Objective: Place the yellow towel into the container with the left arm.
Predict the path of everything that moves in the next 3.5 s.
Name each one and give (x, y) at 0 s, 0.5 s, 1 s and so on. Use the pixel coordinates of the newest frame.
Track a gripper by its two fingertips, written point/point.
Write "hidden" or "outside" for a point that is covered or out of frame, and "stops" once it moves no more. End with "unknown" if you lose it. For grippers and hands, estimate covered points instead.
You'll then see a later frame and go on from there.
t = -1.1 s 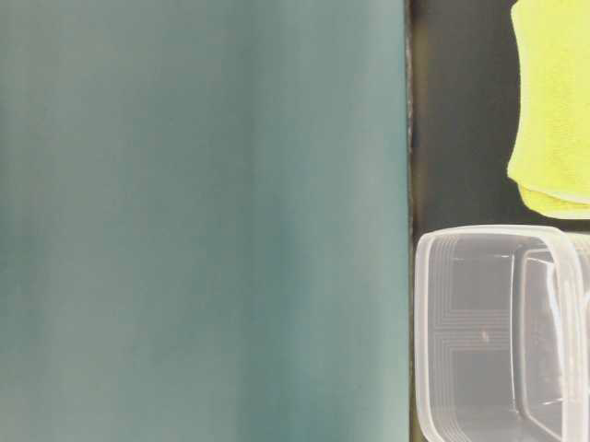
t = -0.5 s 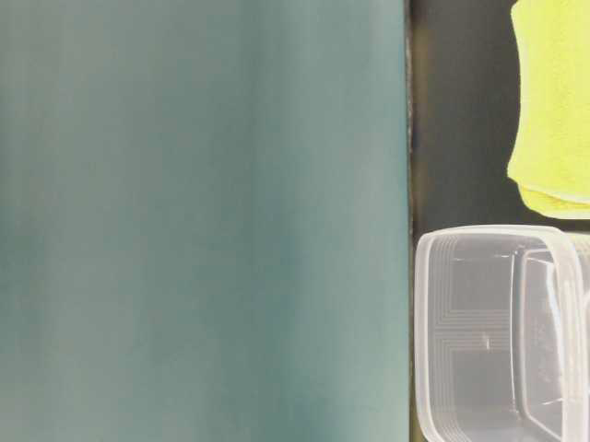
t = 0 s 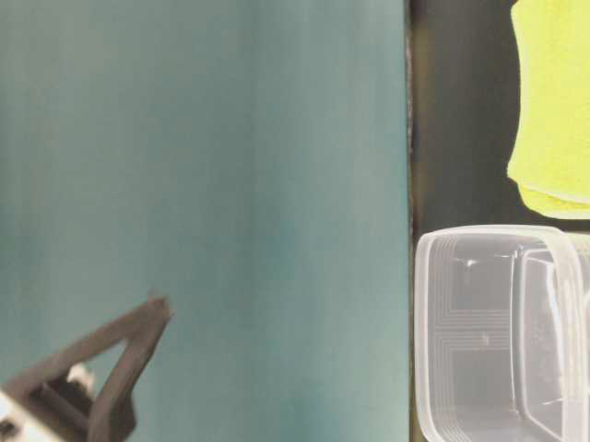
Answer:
yellow towel: (558, 106) (558, 106) (558, 106) (559, 107) (542, 107) (504, 152) (455, 229) (406, 306)
black robot gripper: (170, 305)/(159, 297) (344, 147)/(335, 141) (515, 41)/(504, 36) (577, 54)/(575, 49) (549, 59)/(541, 55) (491, 116)/(479, 111) (431, 212)/(419, 205) (370, 308)/(358, 298)

